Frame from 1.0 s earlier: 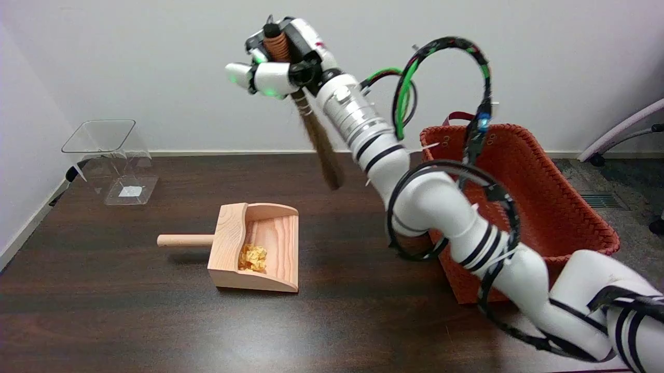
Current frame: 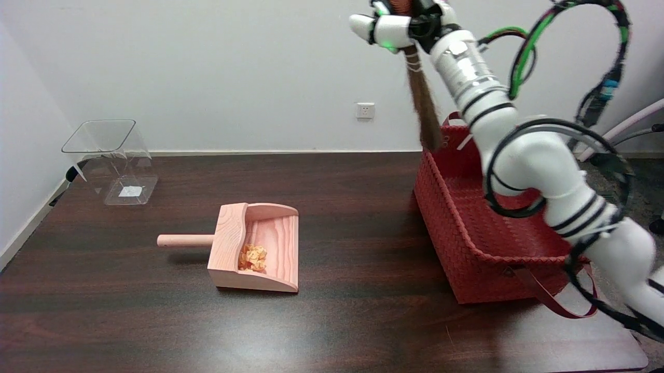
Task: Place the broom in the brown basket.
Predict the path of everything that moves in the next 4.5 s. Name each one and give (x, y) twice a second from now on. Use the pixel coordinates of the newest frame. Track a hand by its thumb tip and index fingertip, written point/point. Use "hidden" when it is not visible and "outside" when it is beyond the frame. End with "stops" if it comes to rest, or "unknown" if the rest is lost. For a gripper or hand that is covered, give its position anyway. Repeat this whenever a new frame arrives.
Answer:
small brown straw broom: (416, 70) (476, 91) (490, 116) (481, 137) (464, 148) (453, 159) (451, 176) (451, 183) stops
white and black robot hand: (352, 21)/(374, 3) (417, 45)/(440, 24) (435, 68)/(457, 50) (431, 88)/(449, 72) (417, 98)/(434, 83) (407, 111)/(422, 97) (413, 126)/(415, 92) (419, 126)/(420, 79) (435, 109)/(441, 56) (471, 83)/(495, 23)

